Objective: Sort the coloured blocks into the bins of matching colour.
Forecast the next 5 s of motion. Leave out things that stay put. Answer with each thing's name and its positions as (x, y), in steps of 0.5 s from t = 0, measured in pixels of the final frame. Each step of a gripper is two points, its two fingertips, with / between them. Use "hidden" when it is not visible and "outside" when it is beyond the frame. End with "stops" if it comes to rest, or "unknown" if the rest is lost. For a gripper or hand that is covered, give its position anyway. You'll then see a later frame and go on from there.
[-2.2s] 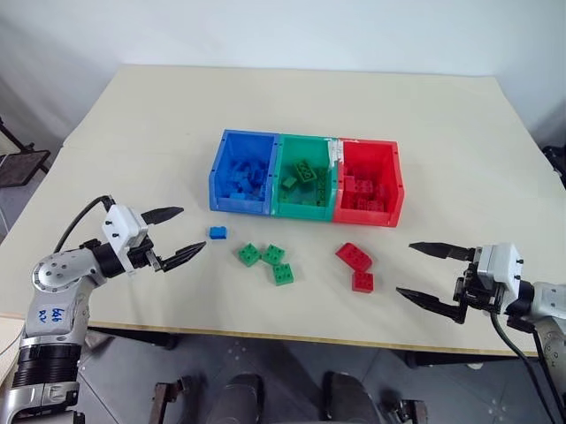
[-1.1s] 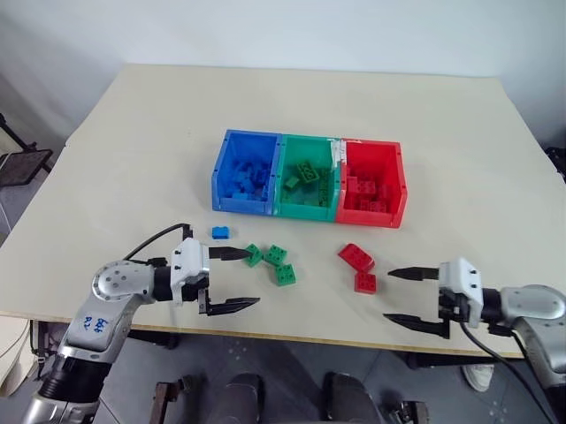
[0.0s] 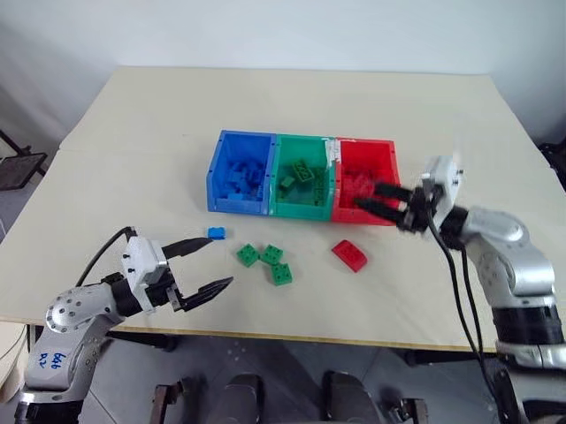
small square red block: (363, 188) (369, 158) (358, 159) (353, 158) (354, 158) (352, 157) (356, 157) stops
large red block: (349, 255) (357, 258) (352, 256) (348, 254) (354, 222) (360, 176) (361, 178) stops
left gripper: (213, 239)/(233, 278) (218, 233)/(238, 273) (253, 232)/(266, 275) (249, 241)/(259, 284) (221, 244)/(237, 283) (194, 236)/(218, 269) (172, 240)/(199, 268) (229, 245)/(248, 276) (287, 250)/(297, 285) (286, 250)/(294, 291) (288, 257)/(291, 285)
right gripper: (373, 187)/(355, 201) (390, 176)/(369, 202) (418, 223)/(396, 256) (392, 243)/(373, 268) (359, 213)/(341, 229) (369, 165)/(346, 184) (364, 194)/(350, 232) (373, 225)/(361, 264) (382, 256)/(371, 297) (386, 259)/(374, 301) (388, 255)/(376, 297)

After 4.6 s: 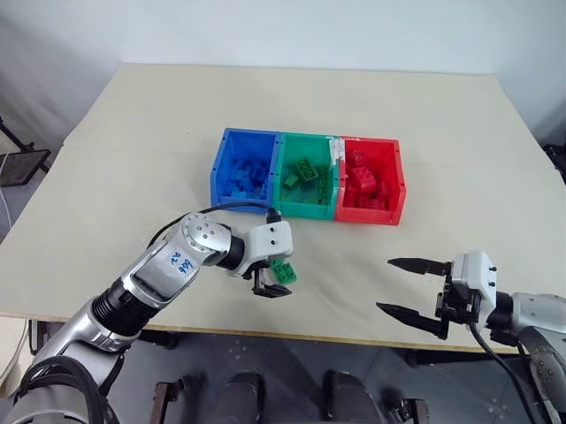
square green block: (286, 274) (293, 273) (294, 234) (299, 195) (307, 185) (314, 184) (313, 183) (313, 183) (312, 183) stops
square green block: (275, 262) (272, 264) (270, 266) (266, 266) (266, 266) (267, 266) (265, 266) (271, 271) (281, 254) (293, 207) (295, 191)
square green block: hidden hidden (256, 253) (253, 253) (252, 253) (254, 253) (253, 254) (250, 257) (248, 257) stops
left gripper: (285, 250)/(292, 292) (289, 259)/(291, 284) (289, 226)/(291, 244) (295, 173)/(307, 196) (232, 184)/(252, 214) (164, 229)/(182, 264) (244, 241)/(241, 282) (275, 257)/(265, 283) (284, 237)/(282, 258) (296, 175)/(307, 202) (230, 181)/(250, 212)
right gripper: (387, 261)/(376, 304) (388, 253)/(376, 296) (402, 239)/(384, 278) (426, 220)/(397, 254) (405, 221)/(382, 258) (364, 232)/(355, 276) (369, 248)/(362, 292) (376, 260)/(366, 303) (388, 250)/(372, 291) (412, 220)/(381, 255) (385, 217)/(363, 256)

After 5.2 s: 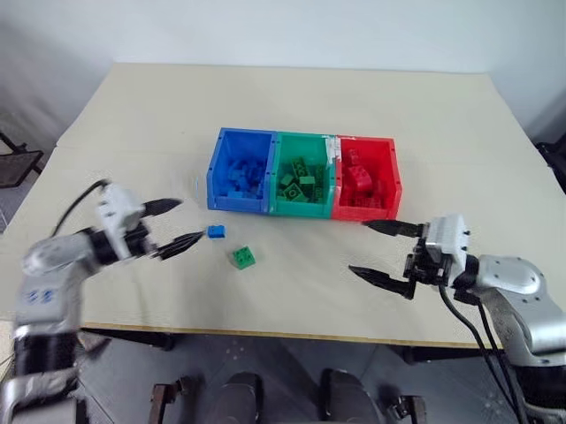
square green block: (243, 257) (249, 257) (243, 257) (266, 221) (307, 156) (302, 184) (314, 184) (305, 184) stops
small blue block: (216, 231) (222, 231) (218, 231) hidden (219, 231) (212, 232) (222, 229) (214, 232) (221, 222) (242, 164) (239, 166)
left gripper: (182, 201)/(204, 233) (187, 231)/(206, 267) (239, 244)/(255, 271) (263, 213)/(272, 231) (303, 148)/(317, 164) (218, 177)/(241, 214) (152, 234)/(181, 258) (203, 219)/(218, 245) (225, 215)/(232, 229) (241, 157)/(250, 169) (227, 153)/(249, 177)
right gripper: (362, 223)/(348, 267) (355, 241)/(349, 285) (373, 258)/(363, 301) (385, 244)/(368, 284) (424, 212)/(386, 238) (385, 227)/(360, 263) (350, 236)/(337, 278) (358, 236)/(344, 277) (369, 239)/(349, 277) (388, 222)/(359, 255) (397, 208)/(364, 240)

